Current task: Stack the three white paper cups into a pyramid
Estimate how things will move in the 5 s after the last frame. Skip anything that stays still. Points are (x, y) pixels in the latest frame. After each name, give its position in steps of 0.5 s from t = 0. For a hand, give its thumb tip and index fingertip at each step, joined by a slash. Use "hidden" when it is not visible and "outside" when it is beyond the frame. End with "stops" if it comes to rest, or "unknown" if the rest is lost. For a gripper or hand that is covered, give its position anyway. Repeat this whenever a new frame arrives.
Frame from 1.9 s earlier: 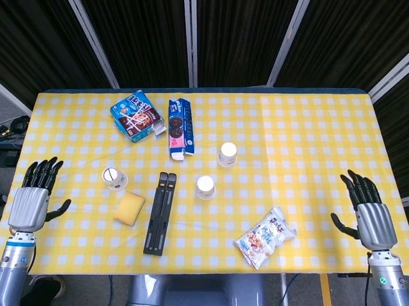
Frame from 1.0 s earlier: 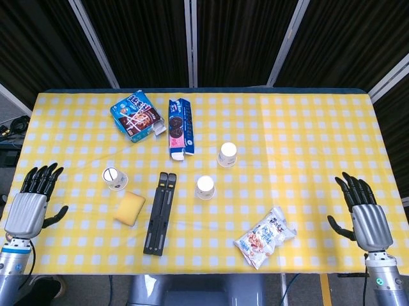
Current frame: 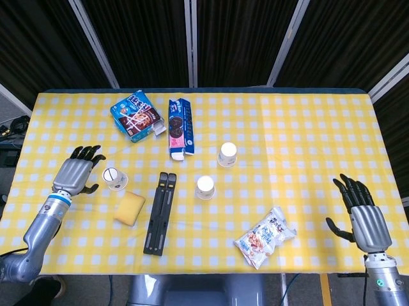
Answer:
white paper cup with black line: (114, 178) (114, 178) (113, 179) (132, 175) (171, 180) (184, 185) stops
left robot hand: (97, 185)/(105, 158) (109, 185)/(116, 164) (106, 185)/(112, 167) (124, 182)/(131, 164) (163, 186)/(173, 169) (177, 191)/(187, 175) (180, 195)/(195, 169) (156, 193)/(170, 158) (106, 199)/(110, 160) (68, 204)/(62, 165) (66, 202)/(59, 162)
right robot hand: (327, 218)/(334, 179) (328, 217)/(336, 178) (329, 217)/(336, 178) (331, 217)/(340, 177) (337, 214)/(349, 175) (340, 213)/(353, 174) (340, 213)/(353, 174) (336, 215)/(346, 176) (325, 211)/(332, 172) (302, 198)/(304, 160) (261, 176)/(258, 141)

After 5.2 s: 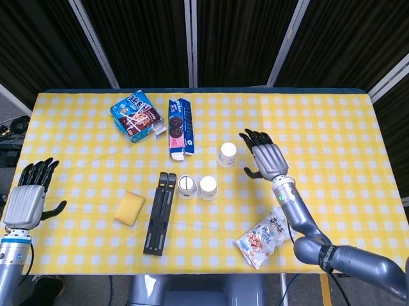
white paper cup: (227, 154) (227, 154) (227, 154) (227, 154) (227, 155) (225, 155) (210, 158) (191, 167) (189, 177) (190, 180) (195, 182)
right robot hand: (245, 168)/(240, 134) (231, 163)/(224, 133) (227, 163)/(220, 137) (227, 160)/(221, 142) (229, 160)/(223, 142) (229, 160)/(222, 143) (215, 163)/(206, 146) (197, 173)/(185, 155) (193, 182)/(182, 164) (196, 185)/(186, 166) (199, 187)/(189, 169)

